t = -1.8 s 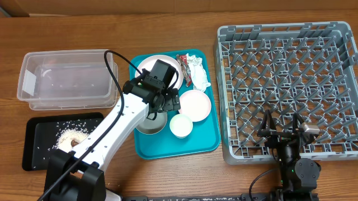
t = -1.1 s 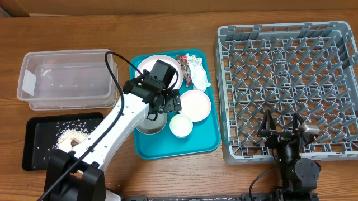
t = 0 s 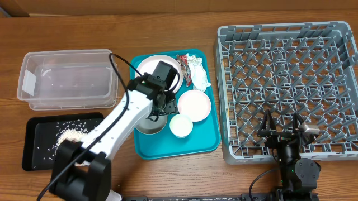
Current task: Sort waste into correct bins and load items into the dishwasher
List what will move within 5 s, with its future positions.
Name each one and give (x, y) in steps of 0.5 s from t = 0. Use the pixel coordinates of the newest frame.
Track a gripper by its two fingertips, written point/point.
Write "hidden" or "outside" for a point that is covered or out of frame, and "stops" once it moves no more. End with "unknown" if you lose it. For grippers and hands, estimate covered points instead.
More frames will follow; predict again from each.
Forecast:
robot's left gripper: (151, 110)/(170, 107) (152, 112)/(169, 109) (132, 87)/(152, 81) (74, 89)/(97, 68) (58, 96)/(75, 70) (54, 99)/(70, 71) (80, 89)/(96, 66) (161, 65)/(180, 64) (182, 49)/(204, 46) (183, 59)/(201, 58) (190, 63)/(192, 63)
robot's right gripper: (267, 110)/(294, 113) (267, 110)/(294, 113) (267, 110)/(294, 113) (267, 110)/(294, 113) (264, 110)/(288, 111) (253, 116)/(252, 119) (253, 116)/(253, 119) (280, 106)/(280, 117) stops

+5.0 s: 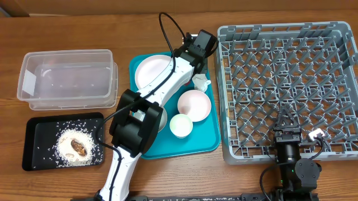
large crumpled white napkin: (199, 76) (199, 76) (190, 65) (116, 69) (90, 85) stops
robot's left gripper: (190, 63)/(192, 63) (188, 62)/(188, 62) (173, 40)/(173, 40) (92, 55)/(92, 54) (66, 76)/(86, 54) (110, 68)/(134, 55) (160, 72)/(179, 72) (170, 77)/(182, 77) (170, 80)/(184, 81) (170, 83)/(185, 84) (174, 74)/(191, 75)

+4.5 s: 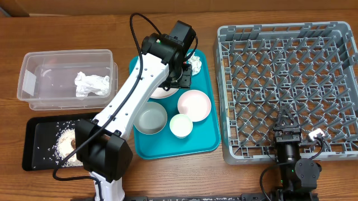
red foil wrapper: hidden hidden hidden (183, 68) (183, 68) (183, 68) (183, 68) (183, 68) (174, 72) stops
robot's left gripper: (170, 83)/(185, 84) (174, 74)/(191, 75) (182, 49)/(199, 50) (184, 55)/(200, 56) (185, 60)/(199, 61) (187, 61)/(200, 62) (189, 62)/(201, 63) (190, 63)/(199, 64) (194, 64)/(195, 64) (193, 50)/(194, 50) (131, 48)/(131, 48)

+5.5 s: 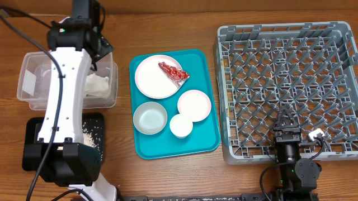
red foil wrapper: (174, 74) (174, 74) (174, 74) (174, 74) (146, 72) (117, 70) (89, 68) (86, 72) stops
robot's left gripper: (73, 68)/(98, 50) (142, 53)/(163, 46) (168, 67)/(185, 60) (166, 77)/(178, 70) (171, 76)/(171, 76) (145, 60)/(145, 60) (78, 67)/(87, 55) (77, 83)/(93, 60) (49, 98)/(70, 69) (37, 109)/(57, 78) (38, 109)/(58, 78)
robot's right gripper: (282, 106)/(282, 117) (282, 106)/(282, 117) (282, 106)/(282, 117) (282, 106)/(282, 117) (282, 106)/(282, 117) (282, 106)/(282, 117) (282, 106)/(282, 117) (282, 106)/(282, 117) (282, 106)/(282, 117) (282, 106)/(281, 117) (264, 110)/(255, 119)

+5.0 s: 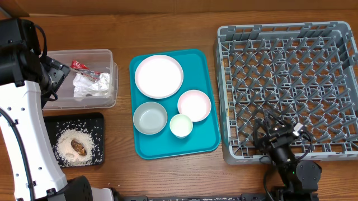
robot's right gripper: (264, 110)/(255, 119) (271, 110)/(260, 112) (276, 75)/(287, 86) (204, 98)/(233, 94) (151, 115)/(182, 105) (137, 128)/(164, 115) (126, 121)/(153, 109) (127, 139)/(145, 124) (131, 138)/(143, 127) (136, 131)/(144, 124) (137, 131)/(145, 125)

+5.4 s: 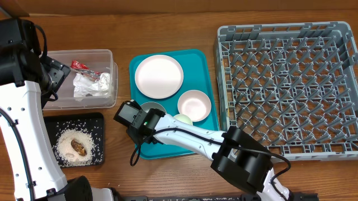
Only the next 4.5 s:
grey bowl: (150, 118) (149, 117) hidden hidden (291, 20) (284, 30) (279, 39) (269, 45) (262, 50) (263, 54)
robot's right gripper: (138, 133)/(146, 127) (142, 131)/(143, 129) (135, 119)/(135, 119) (170, 43)/(170, 43) (288, 12)/(288, 12) (288, 26)/(288, 26) (280, 35)/(280, 35) (265, 37)/(265, 37) (263, 40)/(263, 41) (263, 44)/(263, 44)

